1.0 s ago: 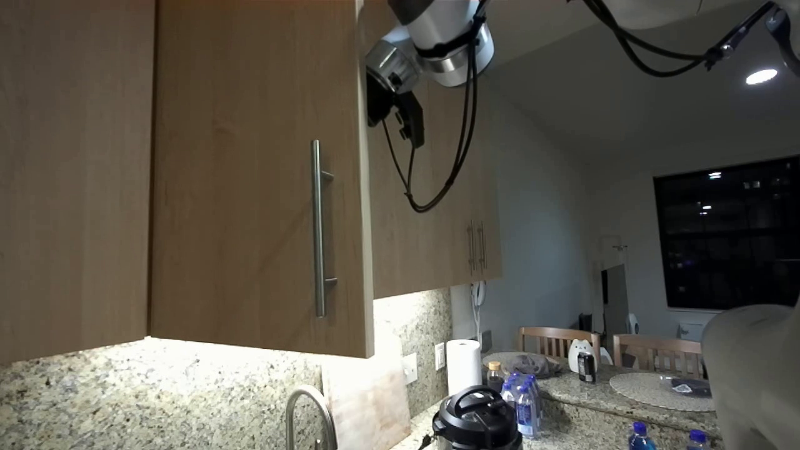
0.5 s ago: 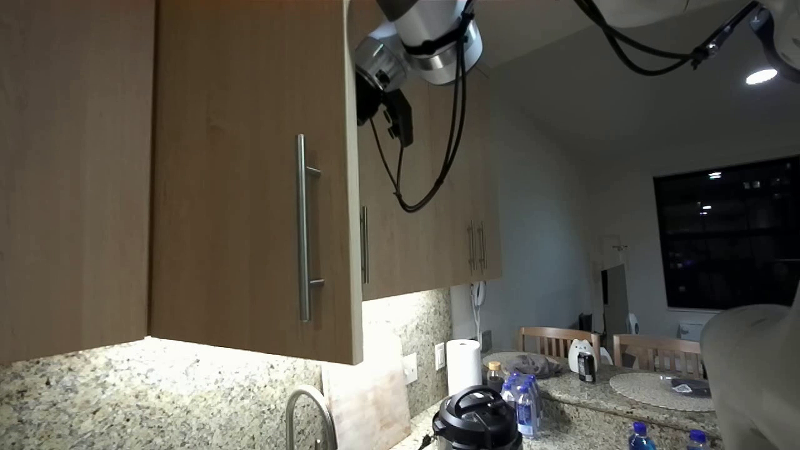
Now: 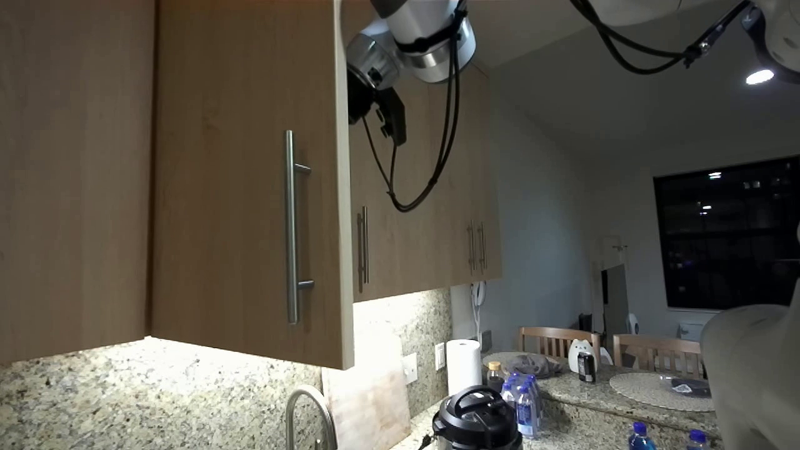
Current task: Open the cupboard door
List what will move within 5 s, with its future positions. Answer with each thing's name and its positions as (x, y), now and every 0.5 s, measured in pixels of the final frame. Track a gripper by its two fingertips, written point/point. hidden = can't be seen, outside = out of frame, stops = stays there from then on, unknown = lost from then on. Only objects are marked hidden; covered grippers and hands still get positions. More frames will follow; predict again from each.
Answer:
wooden cupboard door with steel handle: (251, 177) (247, 179) (242, 181) (242, 180) (248, 179) (248, 179) (248, 179) (237, 182) (229, 184) (221, 186) (214, 188)
gripper: (299, 173)/(277, 158) (289, 172)/(265, 157) (278, 173)/(254, 158) (276, 174)/(251, 160) (287, 174)/(263, 161) (303, 175)/(282, 160) (287, 176)/(267, 158) (267, 177)/(246, 160) (251, 173)/(230, 156) (243, 173)/(223, 155) (238, 172)/(218, 154)

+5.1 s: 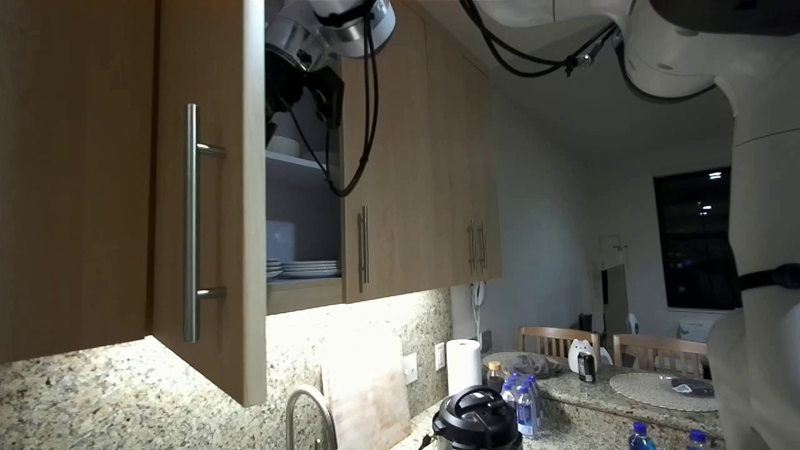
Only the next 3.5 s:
wooden cupboard door with steel handle: (212, 189) (214, 189) (219, 187) (224, 185) (231, 183) (239, 181) (248, 178) (254, 176)
gripper: (237, 172)/(218, 154) (236, 172)/(217, 154) (252, 175)/(234, 159) (280, 178)/(262, 163) (322, 183)/(305, 173) (369, 206)/(352, 201) (409, 222)/(388, 217) (437, 230)/(413, 224)

